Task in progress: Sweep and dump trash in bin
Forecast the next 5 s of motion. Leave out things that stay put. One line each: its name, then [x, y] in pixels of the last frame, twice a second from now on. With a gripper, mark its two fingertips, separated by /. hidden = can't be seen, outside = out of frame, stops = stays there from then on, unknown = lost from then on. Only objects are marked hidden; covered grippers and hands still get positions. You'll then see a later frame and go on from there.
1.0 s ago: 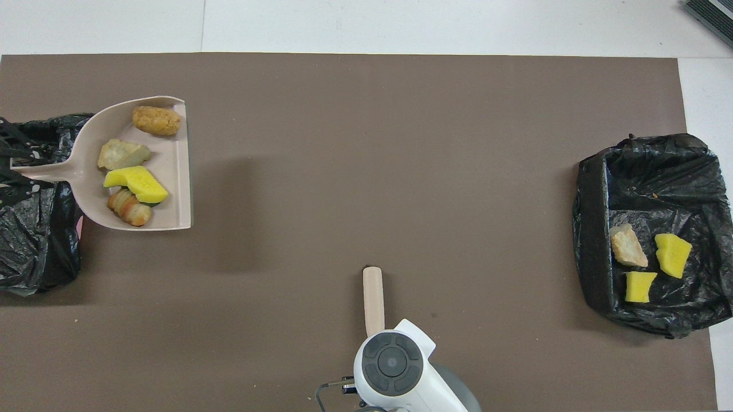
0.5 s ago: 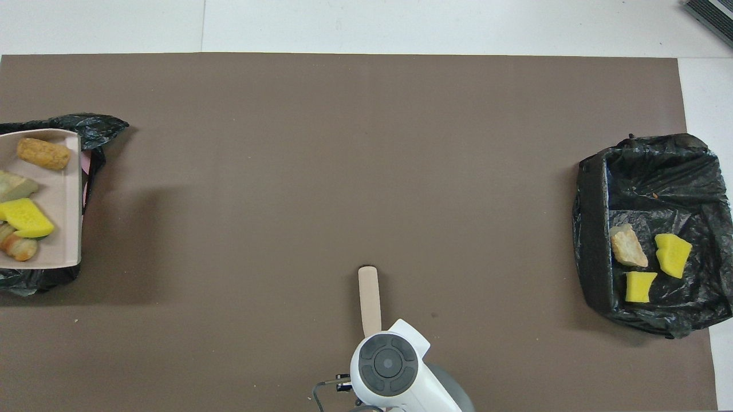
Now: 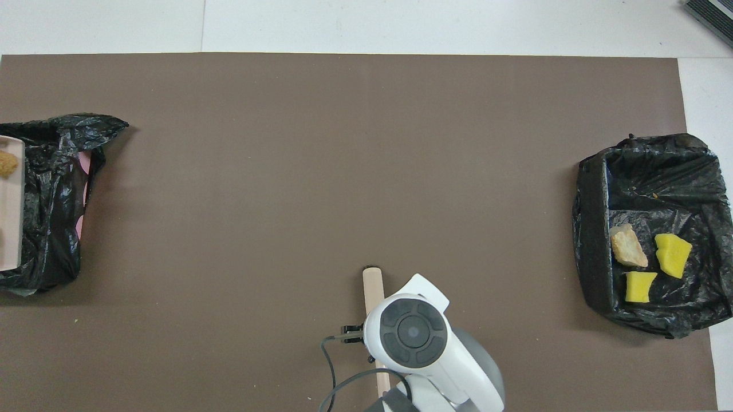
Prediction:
beige dustpan: [2, 204] hidden hidden hidden [14, 177] [87, 155] [166, 161] [255, 158] [315, 157] [346, 159] [348, 161]
golden brown nugget: [2, 162] hidden [40, 153] [33, 147] [33, 147] hidden hidden [33, 147] stops
orange-striped bread piece: hidden hidden [2, 233] [13, 219] hidden [37, 217] hidden hidden hidden [37, 217] [37, 217]
robot's left gripper: outside outside outside outside outside [13, 213]/outside [131, 220]/[111, 215] [243, 222]/[224, 219] [328, 224]/[312, 222] [352, 212]/[337, 212] [353, 198]/[320, 200]
robot's right gripper: [405, 332]/[359, 335] [453, 254]/[405, 254] [562, 195]/[509, 194] [673, 194]/[615, 190] outside/[701, 217] outside/[706, 232] outside/[702, 227] stops

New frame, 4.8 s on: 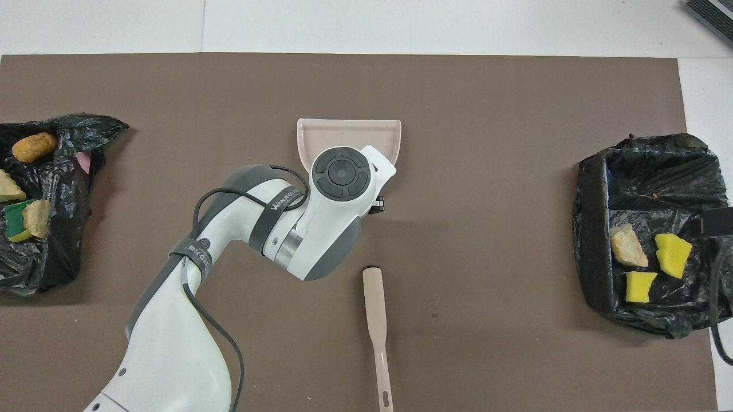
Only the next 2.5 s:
robot's left gripper: [357, 209]/[339, 209] [330, 179]/[286, 185] [272, 151]/[226, 159] [189, 146]/[140, 146] [126, 155]/[72, 151] [94, 176]/[34, 170]

